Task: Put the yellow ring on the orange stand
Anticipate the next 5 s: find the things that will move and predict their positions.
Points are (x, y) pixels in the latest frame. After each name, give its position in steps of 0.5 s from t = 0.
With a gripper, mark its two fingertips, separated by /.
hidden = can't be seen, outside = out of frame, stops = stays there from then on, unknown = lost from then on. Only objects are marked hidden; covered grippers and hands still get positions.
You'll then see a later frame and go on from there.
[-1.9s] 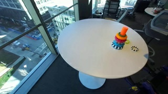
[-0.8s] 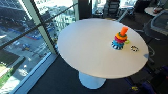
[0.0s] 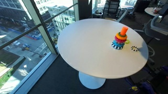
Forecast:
gripper: (167, 23)/(159, 23) (152, 23)/(144, 23) (147, 25)/(140, 27) (146, 26)/(139, 28) (140, 30)/(133, 31) (136, 33)/(129, 34) (135, 36)/(128, 37) (133, 38)/(126, 40) (132, 39)/(125, 40) (131, 39)/(124, 41) (131, 40)/(124, 42)

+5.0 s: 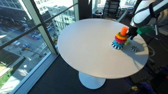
yellow ring: (127, 42) (127, 41) (127, 41) (128, 36) (130, 29) (131, 22) (132, 21) (130, 24) (127, 26) (125, 28) (125, 28)
gripper: (131, 40)/(124, 42) (131, 40)/(124, 42) (130, 41)/(125, 42) (131, 36)/(125, 37) (133, 29)/(127, 30) (136, 23)/(130, 23) (136, 22)/(131, 22) (134, 24)/(130, 25) (131, 26)/(127, 27) (129, 28)/(124, 29) (129, 28)/(125, 29)

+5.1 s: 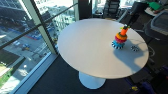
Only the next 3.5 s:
yellow ring: (125, 28) (126, 28) (126, 30) (125, 33) (125, 34) stops
gripper: (129, 28)/(125, 29) (129, 31)/(125, 33) (130, 35)/(125, 37) (130, 37)/(126, 38) (134, 33)/(129, 36) (139, 25)/(133, 28) (151, 18)/(144, 22) (163, 9)/(156, 12)

